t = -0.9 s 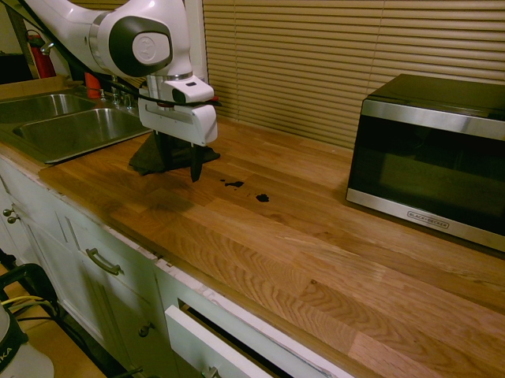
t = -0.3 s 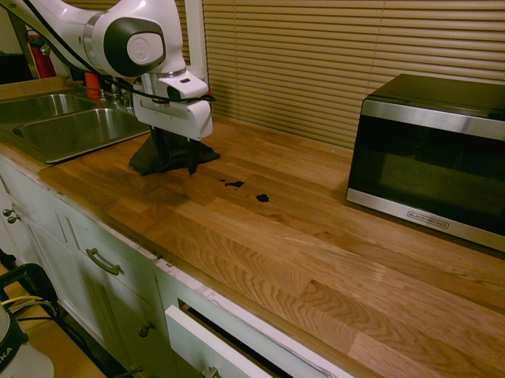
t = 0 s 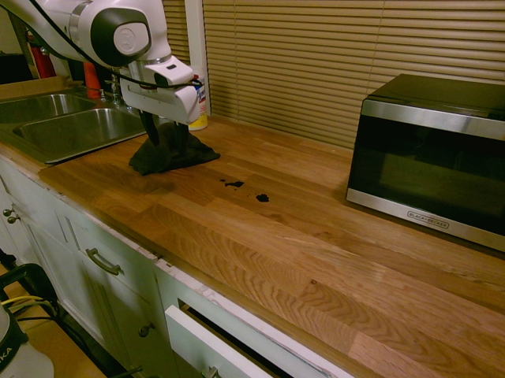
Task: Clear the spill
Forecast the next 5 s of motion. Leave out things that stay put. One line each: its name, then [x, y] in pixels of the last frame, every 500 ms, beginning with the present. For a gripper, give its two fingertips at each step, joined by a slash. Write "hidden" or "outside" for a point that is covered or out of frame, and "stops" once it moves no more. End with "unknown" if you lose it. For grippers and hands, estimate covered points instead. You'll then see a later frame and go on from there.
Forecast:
dark cloth: [172, 150] [172, 150] [172, 150] [172, 150] [172, 150] [176, 151] [185, 153] [200, 159] [220, 166] [238, 176] [255, 192]
robot gripper: [156, 146]/[182, 155] [144, 127]/[170, 134] [146, 129]/[170, 137] [153, 134]/[173, 140] [160, 136]/[176, 141] [171, 138]/[180, 140] [187, 142]/[193, 144] [207, 149]/[213, 152] [229, 159]/[236, 162] [250, 171]/[256, 175] [269, 188]/[276, 192]

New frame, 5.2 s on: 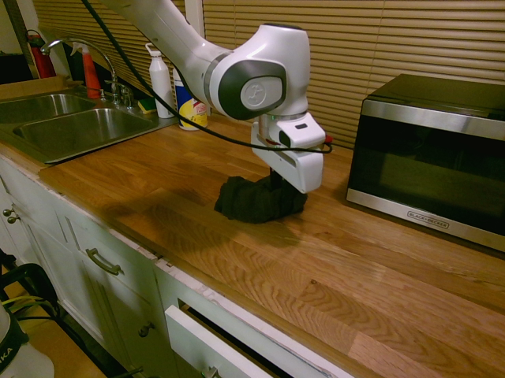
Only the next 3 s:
dark cloth: [261, 198] [247, 190] [233, 181] [210, 170] [188, 159] [174, 152] [165, 149]
robot gripper: [276, 196]/[283, 200] [245, 180]/[252, 184] [215, 165]/[221, 168] [193, 152]/[199, 155] [171, 140]/[177, 143] [156, 134]/[162, 137] [146, 133]/[153, 134]

